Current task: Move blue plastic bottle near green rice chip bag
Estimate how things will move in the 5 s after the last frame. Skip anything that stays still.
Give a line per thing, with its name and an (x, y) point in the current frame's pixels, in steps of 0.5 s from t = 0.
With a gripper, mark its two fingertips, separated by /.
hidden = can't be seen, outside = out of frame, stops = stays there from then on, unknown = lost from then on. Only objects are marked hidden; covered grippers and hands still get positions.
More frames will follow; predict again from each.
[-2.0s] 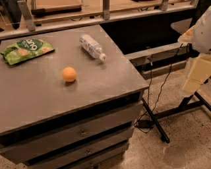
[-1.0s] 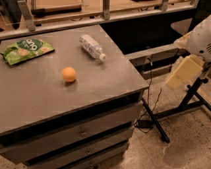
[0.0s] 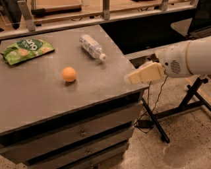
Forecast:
robot gripper with yellow fingers: (126, 79)/(156, 53) (122, 78)/(156, 52) (118, 77)/(152, 54) (114, 75)/(147, 53) (110, 73)/(141, 52) (104, 70)/(133, 50) (94, 65)/(122, 47) (85, 62)/(114, 44) (81, 61)/(109, 43) (79, 60)/(105, 44) (81, 56)/(98, 45)

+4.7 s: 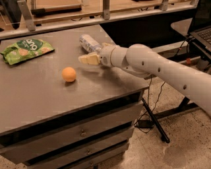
clear plastic bottle with blue label: (92, 47) (86, 47) (80, 45) (71, 41) (62, 41) (59, 44) (58, 45) (59, 45) (61, 45) (64, 45) (66, 45)
robot gripper with yellow fingers: (79, 59)/(103, 44) (82, 55)/(95, 45) (80, 51)/(89, 44) (75, 48)/(82, 40) (67, 47)/(74, 39) (65, 50)/(72, 42) (64, 51)/(71, 43) (65, 51)/(71, 43) (66, 50)/(72, 43) (63, 52)/(76, 41) (60, 54)/(80, 39)

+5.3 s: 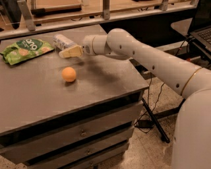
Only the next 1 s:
robot gripper with yellow fingers: (60, 54)/(82, 40) (67, 52)/(92, 37) (77, 50)/(103, 35)

